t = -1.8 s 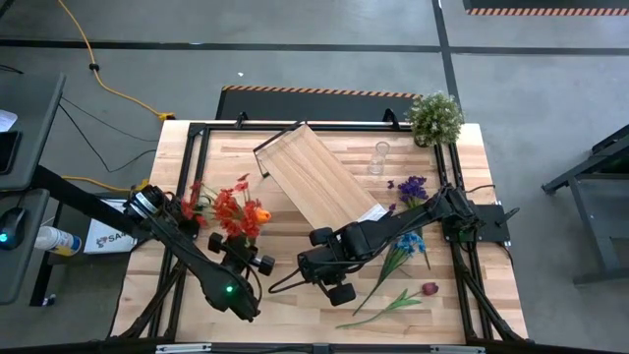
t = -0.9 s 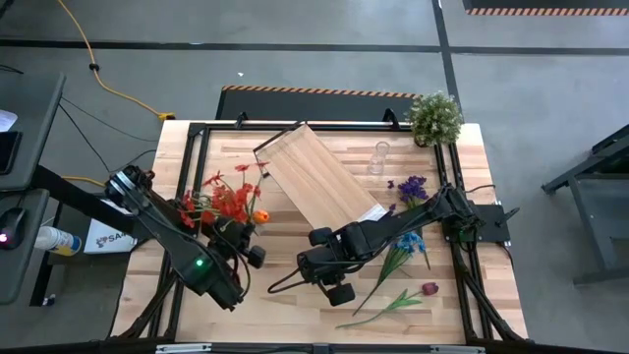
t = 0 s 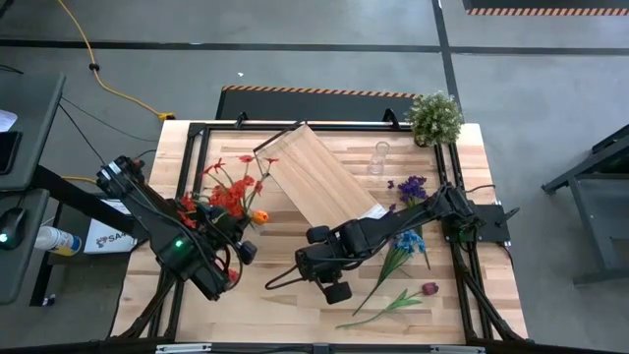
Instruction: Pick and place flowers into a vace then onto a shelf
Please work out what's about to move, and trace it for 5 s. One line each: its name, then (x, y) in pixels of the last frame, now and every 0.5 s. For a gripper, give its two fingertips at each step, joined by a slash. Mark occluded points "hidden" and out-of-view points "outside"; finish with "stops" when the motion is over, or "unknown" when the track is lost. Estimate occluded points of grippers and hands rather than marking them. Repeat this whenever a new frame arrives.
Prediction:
red flower bunch: (225, 197) (228, 198) (233, 198) (232, 199) (233, 200) (236, 201) (239, 203) (246, 199) (244, 196) (234, 198) (232, 202)

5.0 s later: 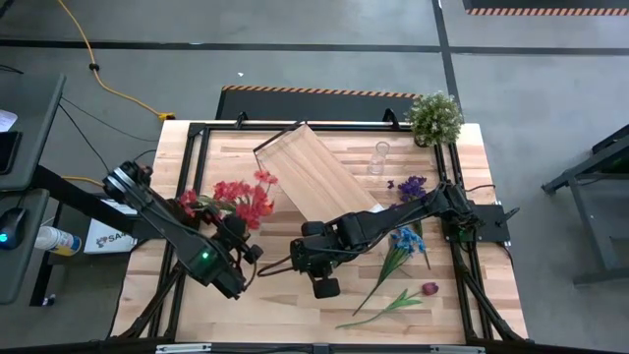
robot's left gripper: (247, 215)/(251, 219) (245, 217)/(249, 221) (237, 219)/(248, 229) (235, 228)/(248, 241) (227, 247)/(239, 262) (220, 266)/(230, 281) (208, 285)/(218, 299) (199, 288)/(207, 304) stops
robot's right gripper: (307, 271)/(306, 266) (307, 270)/(306, 265) (306, 269)/(305, 265) (305, 264)/(304, 260) (305, 265)/(304, 260) (318, 262)/(317, 257) (343, 273)/(343, 268) (327, 280)/(328, 275) (344, 280)/(343, 275) (373, 273)/(373, 267) (394, 270)/(396, 266)

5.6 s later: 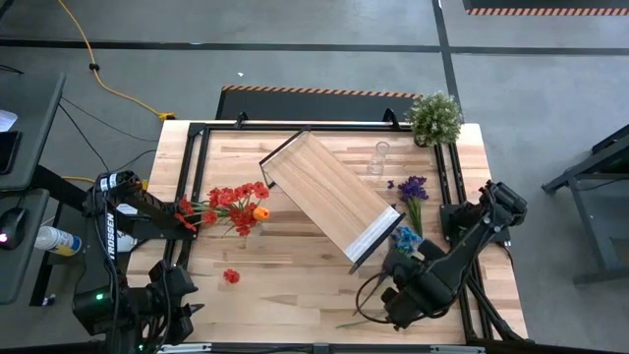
wooden shelf with black legs: (330, 198) (330, 198) (330, 197) (328, 197) (325, 195) (321, 192) (317, 188) stops
robot's right gripper: (403, 271)/(406, 267) (394, 259)/(397, 255) (387, 247)/(390, 244) (383, 239)/(386, 235) (381, 235)/(384, 231) (371, 230)/(373, 226) (368, 228)/(370, 224) (366, 234)/(369, 229) (386, 277)/(388, 273) (402, 297)/(406, 294) (402, 308)/(406, 305)

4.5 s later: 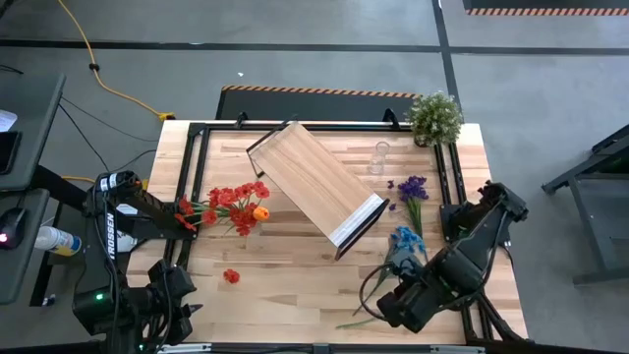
robot's right gripper: (402, 297)/(406, 294) (402, 308)/(406, 305) (405, 319)/(410, 316) (408, 327)/(413, 325) (401, 326)/(406, 324) (406, 333)/(411, 331) (416, 342)/(421, 340) (403, 319)/(408, 317) (427, 288)/(432, 286) (440, 263)/(445, 262) (430, 276)/(435, 274)

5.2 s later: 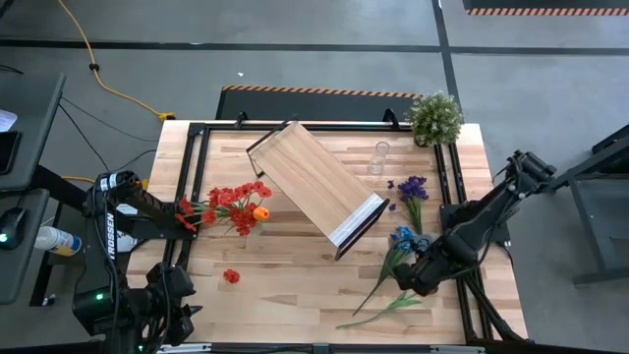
robot's left gripper: (195, 292)/(202, 309) (195, 292)/(202, 309) (195, 292)/(202, 309) (195, 292)/(202, 309) (195, 292)/(202, 309) (195, 291)/(202, 309) (195, 292)/(202, 310) (196, 297)/(202, 315) (196, 299)/(202, 316) (196, 301)/(203, 318) (196, 305)/(203, 322)
robot's right gripper: (420, 281)/(424, 280) (406, 295)/(410, 294) (406, 316)/(410, 315) (405, 324)/(410, 323) (408, 329)/(413, 327) (390, 324)/(393, 322) (394, 316)/(397, 313) (393, 318)/(396, 310) (399, 316)/(400, 302) (402, 312)/(402, 299) (401, 306)/(402, 300)

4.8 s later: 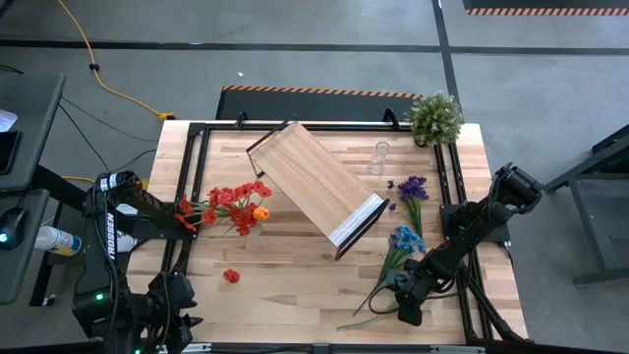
mauve tulip with green stem: (395, 305) (394, 298) (399, 303) (399, 306) (393, 307) (371, 312) (351, 305) (343, 300) (338, 297) stops
robot's left gripper: (196, 305)/(203, 321) (196, 305)/(203, 322) (196, 305)/(203, 322) (196, 306)/(203, 323) (206, 317)/(208, 337) (227, 325)/(226, 347) (255, 311)/(251, 335) (274, 300)/(270, 317) (288, 286)/(285, 300) (296, 292)/(294, 306) (298, 293)/(296, 307)
robot's right gripper: (401, 310)/(402, 299) (402, 306)/(402, 305) (407, 314)/(407, 314) (407, 317)/(407, 317) (405, 312)/(405, 311) (381, 317)/(381, 317) (367, 305)/(367, 305) (357, 297)/(357, 297) (351, 295)/(351, 295) stops

